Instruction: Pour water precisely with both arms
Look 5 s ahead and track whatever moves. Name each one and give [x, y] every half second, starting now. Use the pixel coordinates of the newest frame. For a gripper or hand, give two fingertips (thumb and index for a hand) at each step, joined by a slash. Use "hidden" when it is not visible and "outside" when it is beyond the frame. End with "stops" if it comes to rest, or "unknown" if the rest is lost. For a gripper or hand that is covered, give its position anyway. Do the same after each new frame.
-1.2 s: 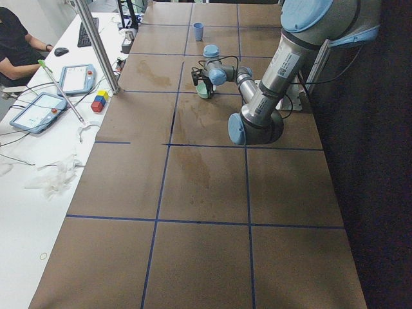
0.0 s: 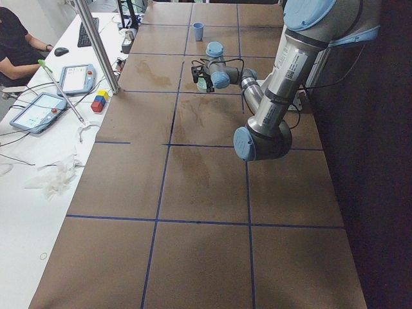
light green bowl: [205, 84] [201, 99] [198, 114] [195, 129] hidden hidden hidden hidden hidden hidden hidden
robot's left gripper: [209, 92]/[209, 92] [207, 100]/[207, 100] [202, 116]/[202, 116] [197, 137]/[197, 136] [199, 161]/[199, 161] [202, 176]/[202, 175] [203, 182]/[203, 182] [199, 187]/[200, 184] [194, 191]/[194, 176] [183, 185]/[186, 164] [175, 201]/[181, 180]

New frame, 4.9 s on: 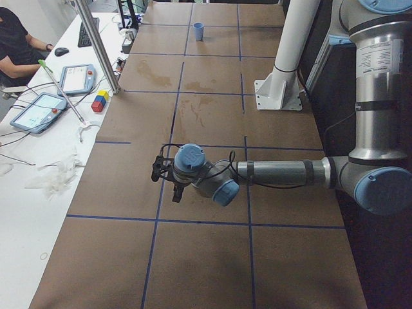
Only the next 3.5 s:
human hand: [52, 50]/[55, 48] [52, 50]/[55, 48] [52, 50]/[55, 48] [52, 50]/[55, 48] [52, 50]/[55, 48] [52, 49]/[55, 47] [54, 45]/[57, 43] [56, 42]/[58, 38]
robot's left gripper: [177, 196]/[181, 174] [175, 216]/[181, 194] [184, 214]/[190, 192] [193, 219]/[199, 196] [196, 215]/[201, 193] [197, 213]/[202, 191] stops

